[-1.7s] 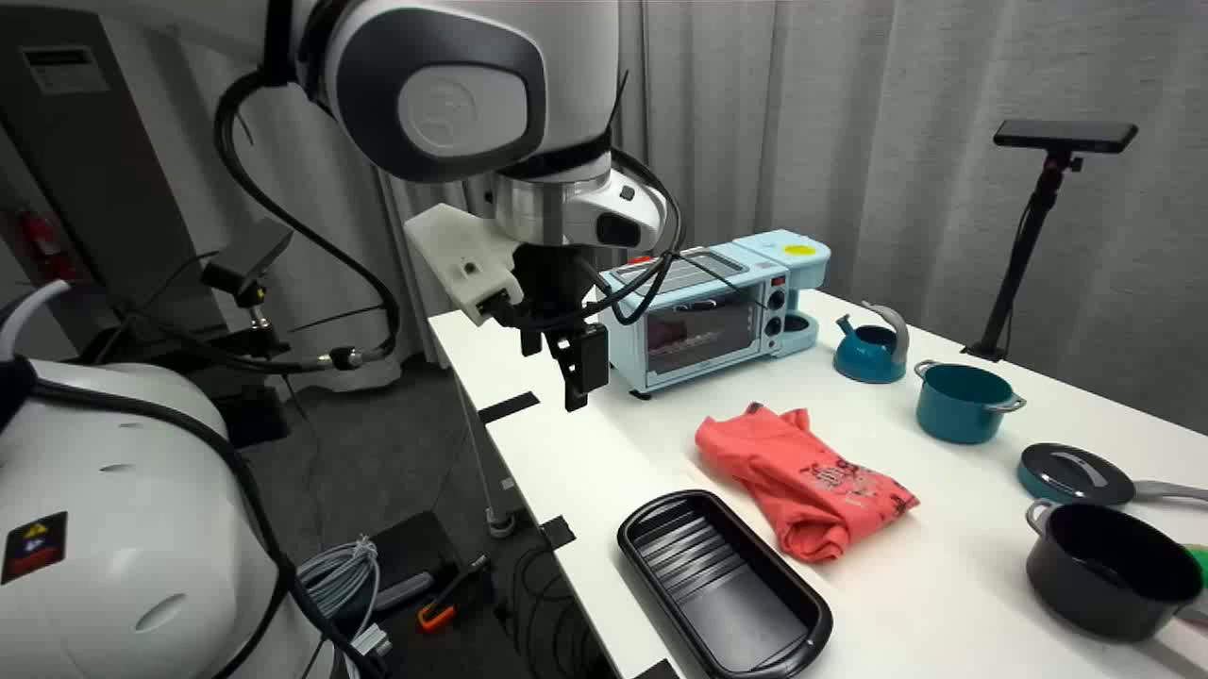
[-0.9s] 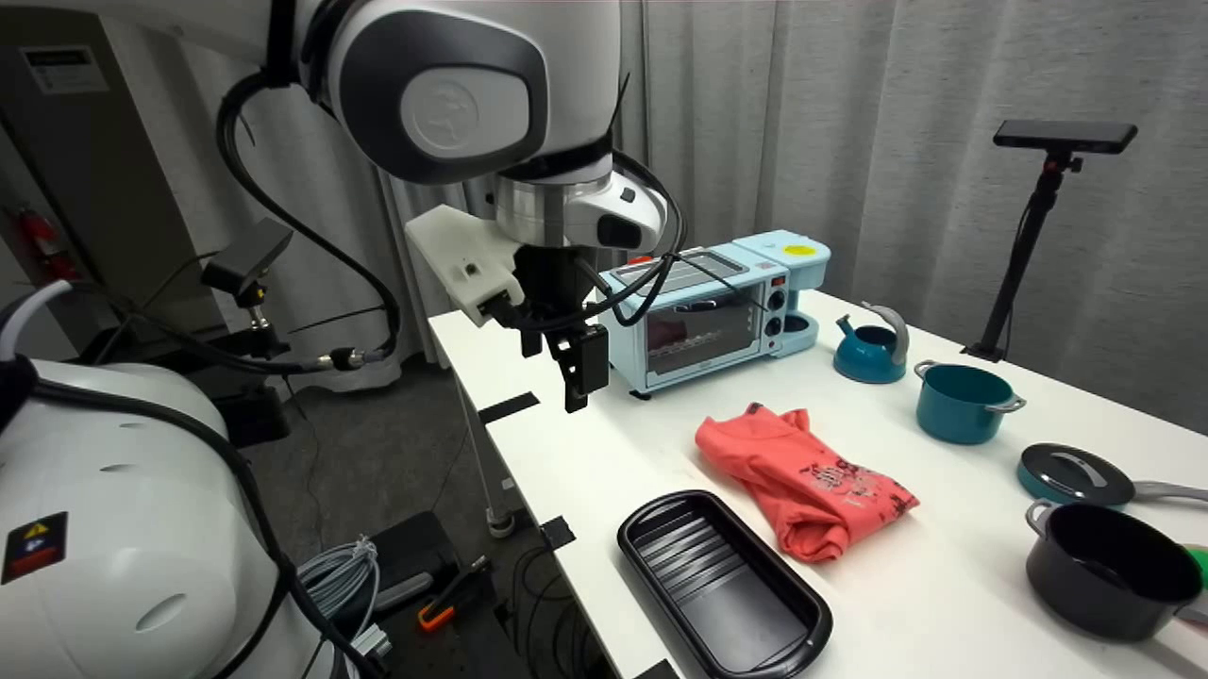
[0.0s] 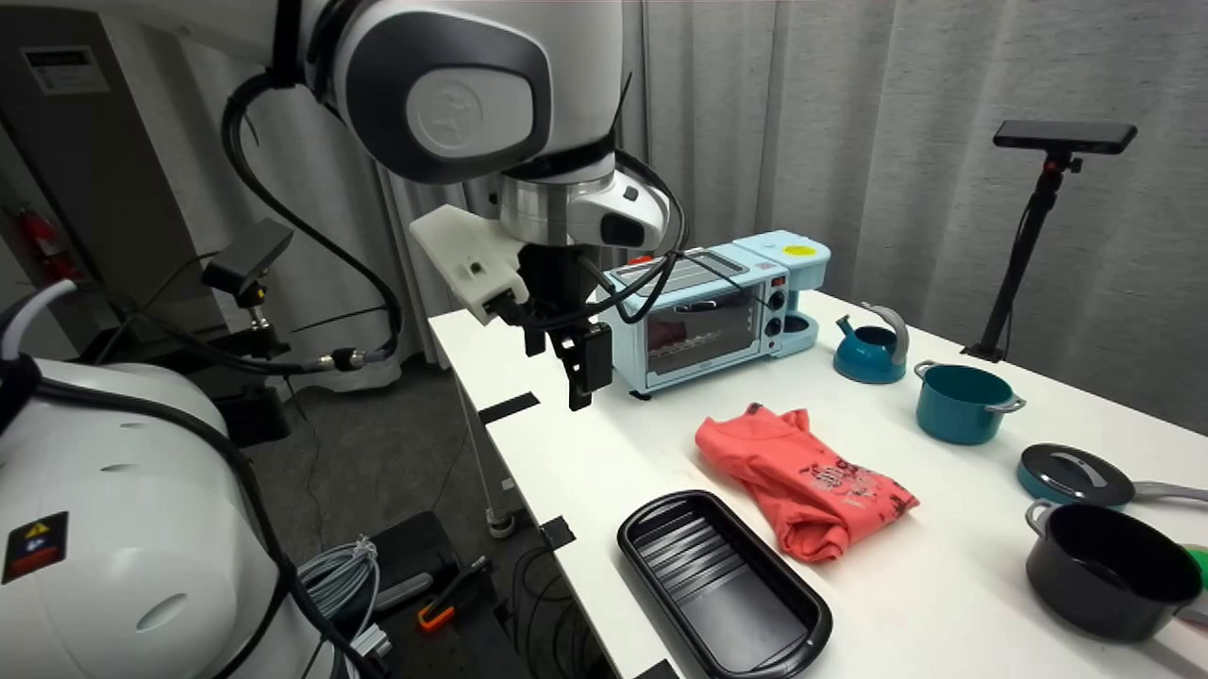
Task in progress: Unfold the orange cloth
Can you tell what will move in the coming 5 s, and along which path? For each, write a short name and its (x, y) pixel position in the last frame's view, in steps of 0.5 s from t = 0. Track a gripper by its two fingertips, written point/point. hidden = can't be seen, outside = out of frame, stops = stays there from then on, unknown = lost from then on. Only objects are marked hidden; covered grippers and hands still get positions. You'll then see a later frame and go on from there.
gripper: (580, 404)/(539, 355) (643, 381)/(599, 338) (704, 392)/(659, 356) (734, 403)/(688, 372) (739, 402)/(692, 372) (737, 409)/(692, 379) (731, 424)/(689, 395) (738, 434)/(698, 405) (734, 442)/(704, 419) (723, 435)/(716, 430) (722, 422)/(721, 420)

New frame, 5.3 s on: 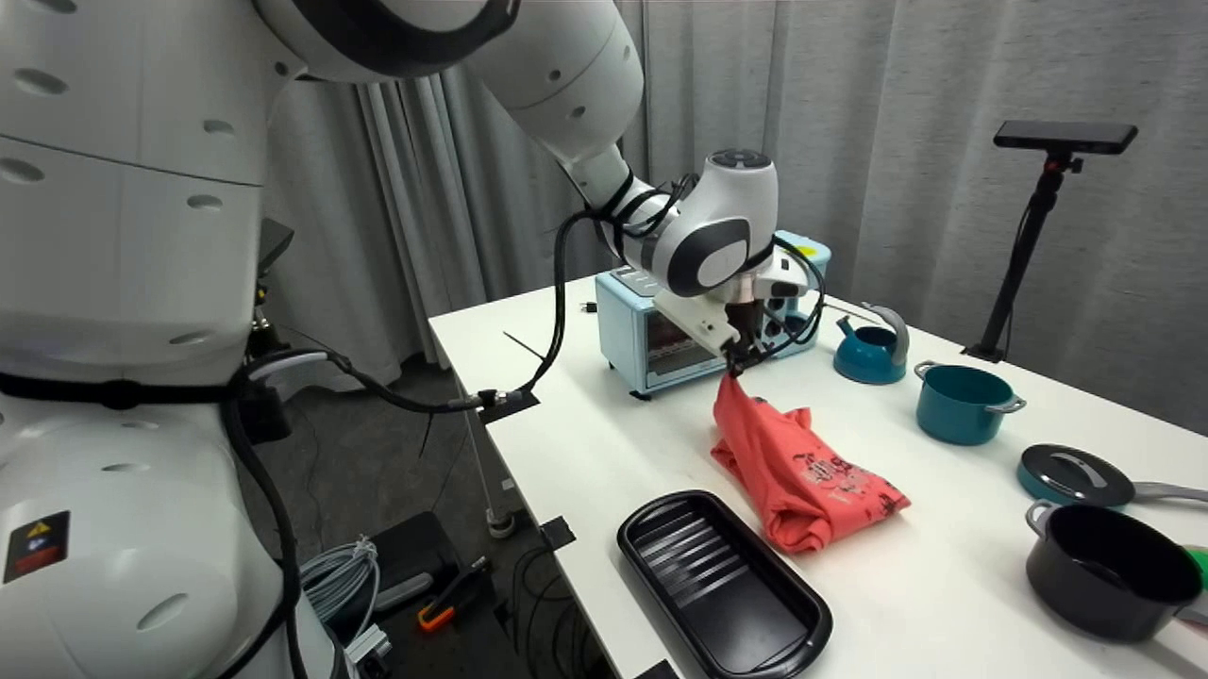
orange cloth: (800, 471) (813, 459) (844, 468) (888, 480) (917, 574) (887, 577) stops
gripper: (735, 375)/(734, 373) (803, 329)/(802, 328) (916, 336)/(914, 334) (1073, 463)/(1071, 459) outside (1188, 632)/(1158, 517) (1052, 495)/(1023, 402) (939, 425)/(913, 359) (913, 445)/(885, 387) (895, 475)/(866, 420) (850, 498)/(820, 447)

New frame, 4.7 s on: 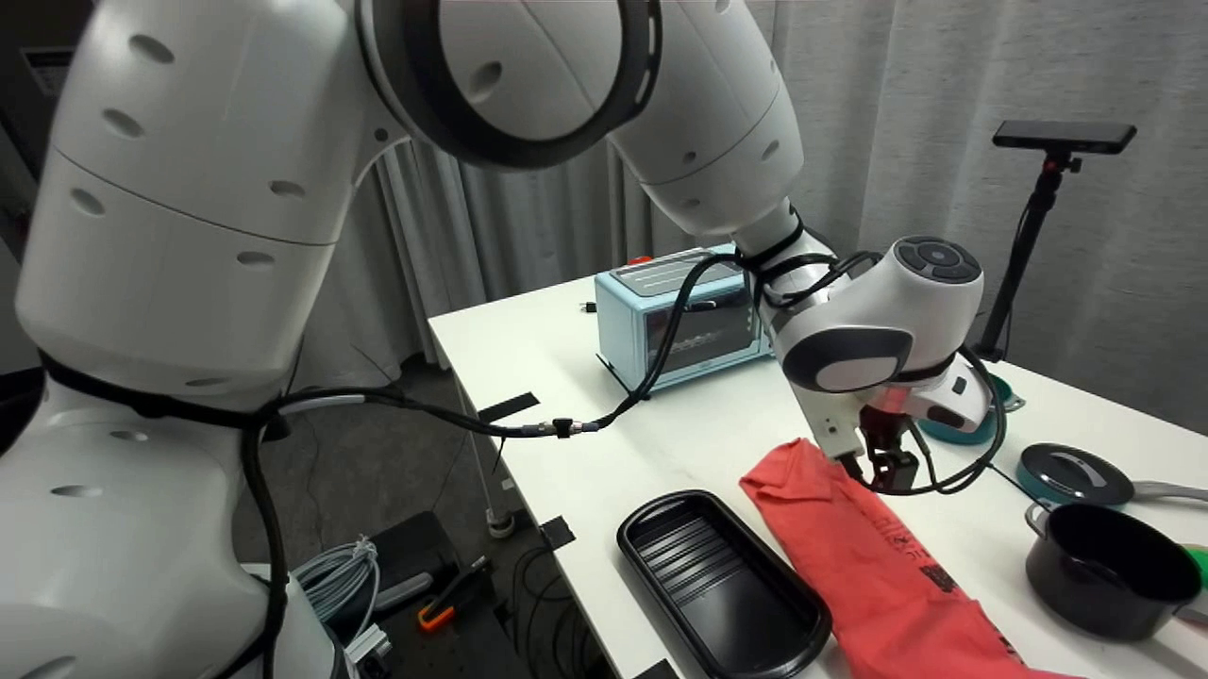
orange cloth: (881, 577) (882, 577) (893, 567) (899, 557) (897, 549) stops
gripper: (876, 488)/(847, 434) (832, 498)/(801, 449) (808, 473)/(774, 432) (795, 449)/(761, 413) (796, 431)/(760, 398) (800, 420)/(763, 388) (795, 413)/(756, 381) (779, 429)/(742, 396) (778, 433)/(749, 408) (786, 432)/(758, 406) (780, 424)/(775, 418)

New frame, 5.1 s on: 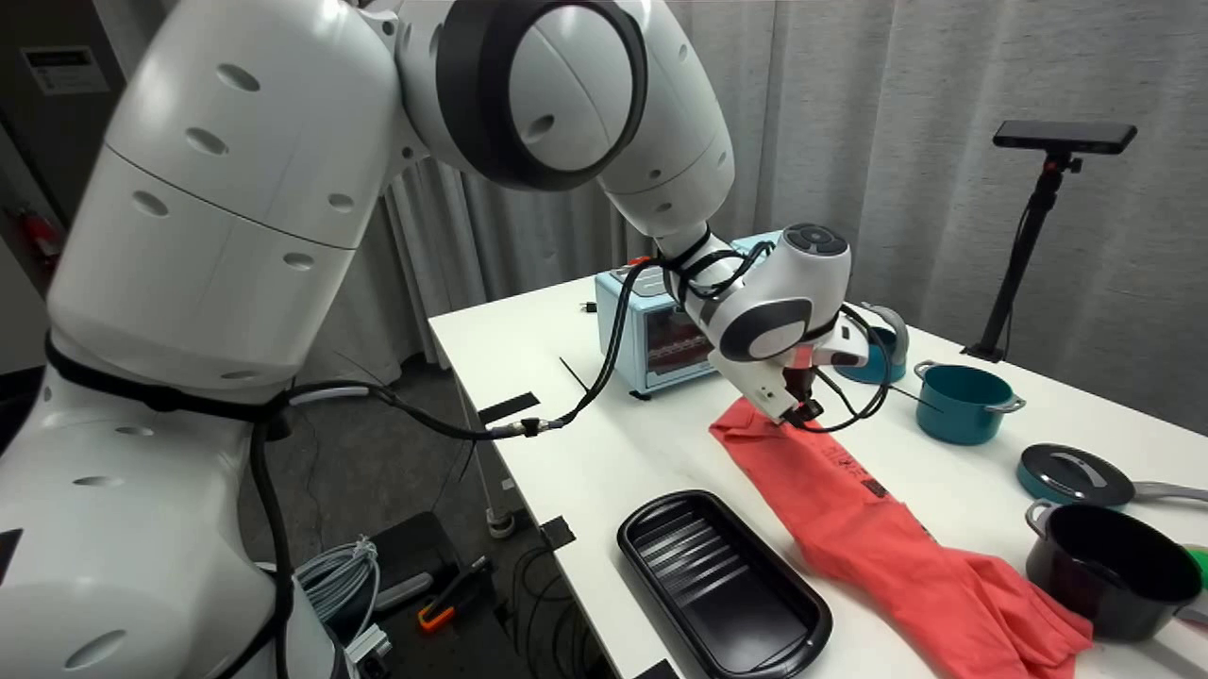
orange cloth: (897, 545) (895, 540) (893, 536) (895, 529) (899, 519) (891, 523) (877, 536) (862, 550) (856, 554) stops
gripper: (779, 422)/(776, 419) (776, 409)/(775, 409) (795, 354)/(794, 353) (855, 312)/(854, 310) (926, 307)/(924, 305) (850, 341)/(849, 339) (695, 349)/(694, 347) (603, 351)/(602, 350) (573, 372)/(572, 371) (587, 386)/(564, 365) (652, 374)/(610, 331)

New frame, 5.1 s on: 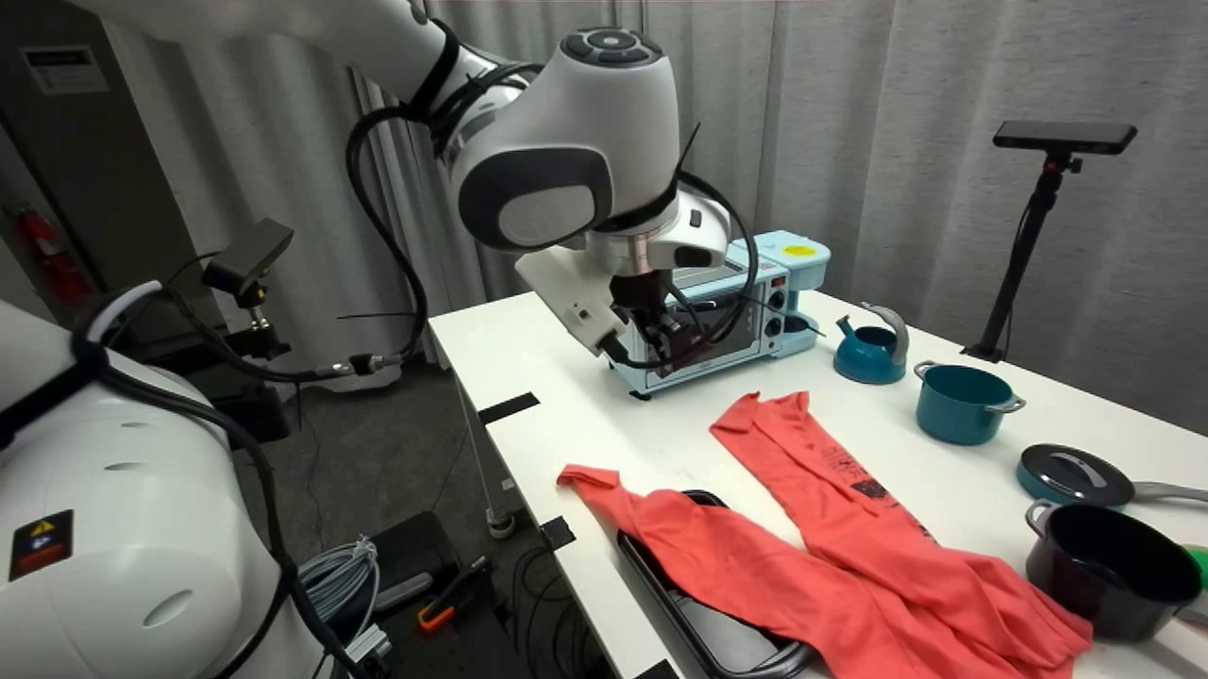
gripper: (664, 371)/(622, 328) (753, 365)/(710, 319) (790, 396)/(750, 352) (788, 423)/(751, 383) (772, 428)/(736, 392) (750, 434)/(716, 402) (743, 427)/(727, 414) (739, 418)/(737, 416) (749, 362)/(748, 361) (737, 321)/(735, 320) (709, 334)/(707, 333)

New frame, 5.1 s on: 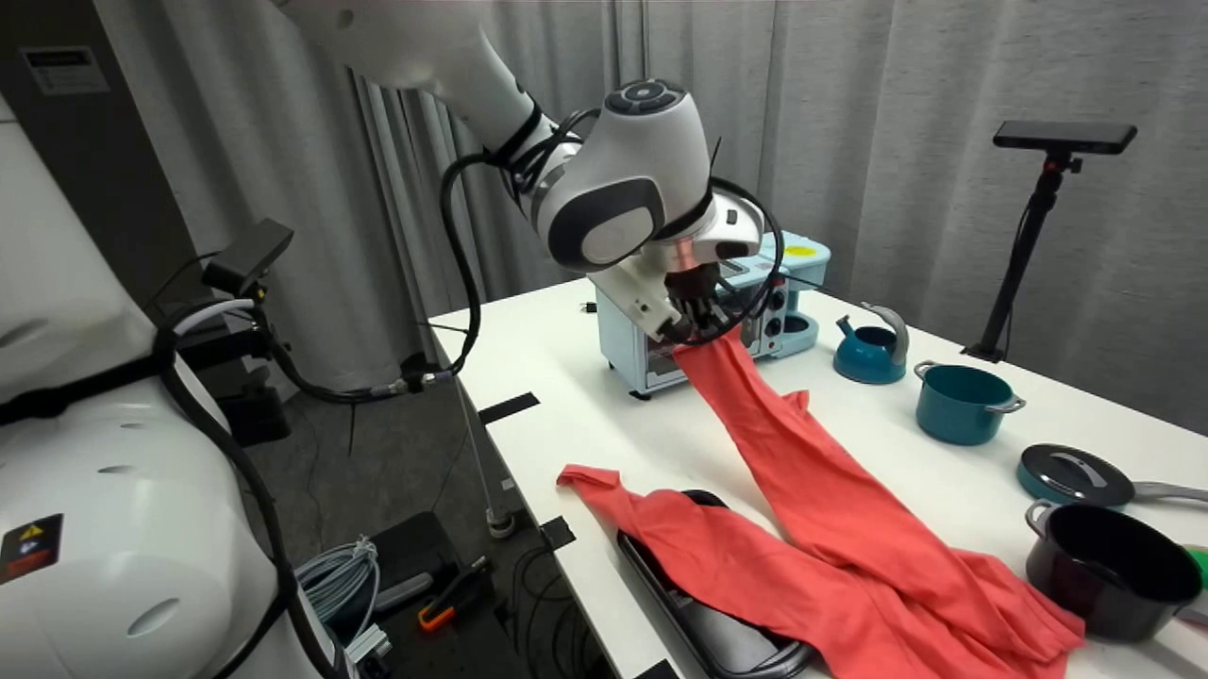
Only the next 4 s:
orange cloth: (840, 539) (838, 545) (837, 550) (834, 553) (833, 558) stops
gripper: (705, 338)/(703, 336) (650, 362)/(648, 361) (607, 365)/(606, 363) (559, 397)/(557, 395) (558, 411)/(552, 401) (572, 415)/(546, 376) (635, 366)/(594, 320) (708, 313)/(658, 270) (763, 274)/(708, 230)

